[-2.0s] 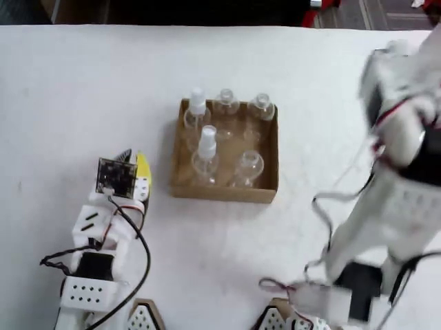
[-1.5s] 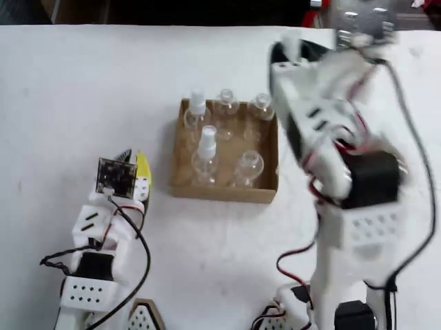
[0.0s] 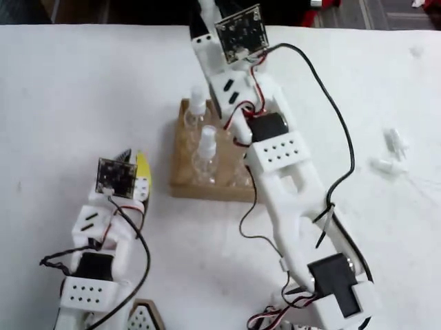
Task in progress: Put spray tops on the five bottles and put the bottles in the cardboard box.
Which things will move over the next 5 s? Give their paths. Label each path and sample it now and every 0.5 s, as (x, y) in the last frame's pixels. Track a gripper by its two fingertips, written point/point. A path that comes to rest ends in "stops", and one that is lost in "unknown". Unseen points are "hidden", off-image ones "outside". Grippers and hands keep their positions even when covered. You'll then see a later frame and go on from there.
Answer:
white spray top: (210, 13) (216, 14) (215, 16) (218, 15) (218, 28) (220, 41) (229, 56) (229, 68) (229, 78) (230, 83) (231, 89)
right gripper: (197, 2)/(213, 0) (204, 2)/(220, 0) (203, 4)/(219, 0) (205, 3)/(222, 0) (206, 17)/(222, 13) (208, 31)/(225, 26) (218, 44)/(234, 41) (219, 57)/(234, 55) (219, 68)/(234, 66) (220, 73)/(235, 70) (223, 75)/(238, 73)

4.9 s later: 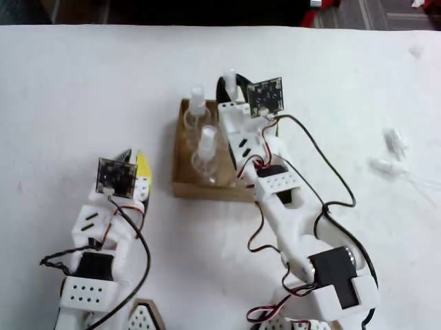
white spray top: (231, 88) (231, 95) (230, 102) stops
right gripper: (221, 76)/(236, 74) (231, 68)/(244, 67) (241, 60)/(251, 59) (295, 63)/(304, 61) (377, 93)/(389, 92) (392, 127)/(407, 130) (389, 139)/(405, 140) (387, 138)/(401, 135) (384, 120)/(398, 119) (382, 103)/(394, 103) (359, 86)/(372, 86)

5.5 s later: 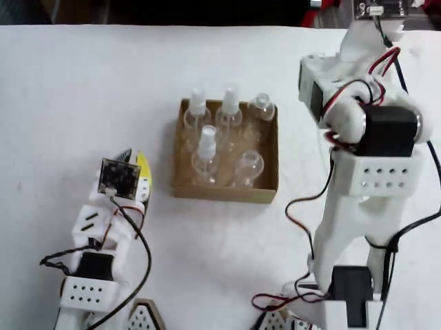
white spray top: hidden (289, 53) (263, 31) (270, 30) (278, 29) (275, 37) (270, 55) (267, 70) (266, 78) (266, 86) (268, 93)
right gripper: (322, 69)/(338, 69) (278, 44)/(294, 45) (253, 14)/(270, 12) (262, 15)/(278, 13) (271, 16)/(286, 15) (269, 24)/(283, 24) (265, 43)/(277, 43) (262, 58)/(273, 58) (262, 66)/(273, 67) (261, 75)/(273, 75) (263, 80)/(278, 80)

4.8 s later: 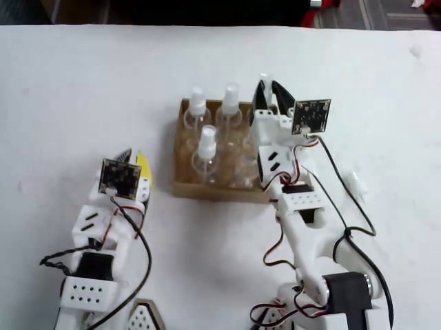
white spray top: (266, 91) (269, 97) (266, 103) (265, 107) stops
right gripper: (261, 80)/(273, 80) (265, 79)/(285, 79) (270, 75)/(297, 75) (301, 89)/(333, 91) (353, 151)/(382, 159) (339, 184)/(367, 190) (340, 184)/(368, 190) (347, 175)/(375, 180) (351, 179)/(376, 178) (349, 184)/(371, 180) (349, 183)/(364, 179)

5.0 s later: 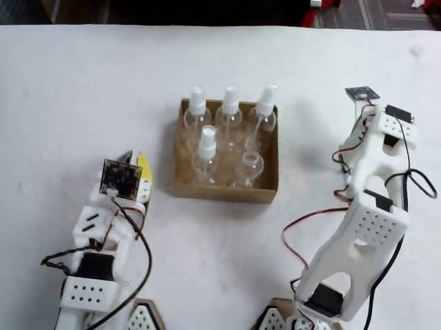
white spray top: hidden hidden (365, 200) hidden hidden hidden hidden hidden hidden (312, 88) (268, 90)
right gripper: (349, 183)/(364, 179) (349, 179)/(362, 175) (346, 138)/(357, 134) (323, 110)/(334, 107) (309, 113)/(322, 109) (354, 176)/(374, 167) (351, 190)/(370, 180) (352, 190)/(367, 182) (351, 156)/(364, 150) (319, 101)/(336, 97) (251, 79)/(270, 72)

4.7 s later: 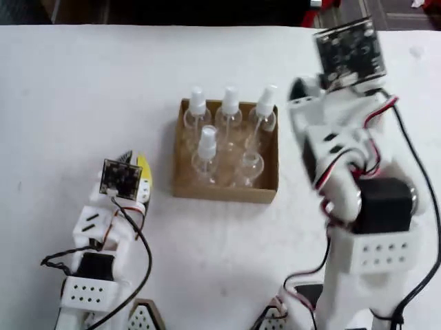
white spray top: (312, 88) (238, 92) (268, 95) (282, 102) (279, 112) (269, 122) (259, 132) (256, 137) (256, 143) stops
right gripper: (299, 78)/(319, 76) (220, 79)/(238, 70) (261, 72)/(277, 70) (280, 78)/(295, 79) (278, 89)/(292, 90) (264, 102)/(278, 102) (250, 115)/(265, 114) (248, 122)/(262, 122) (248, 127)/(262, 127) (248, 127)/(262, 127) (250, 129)/(273, 127)

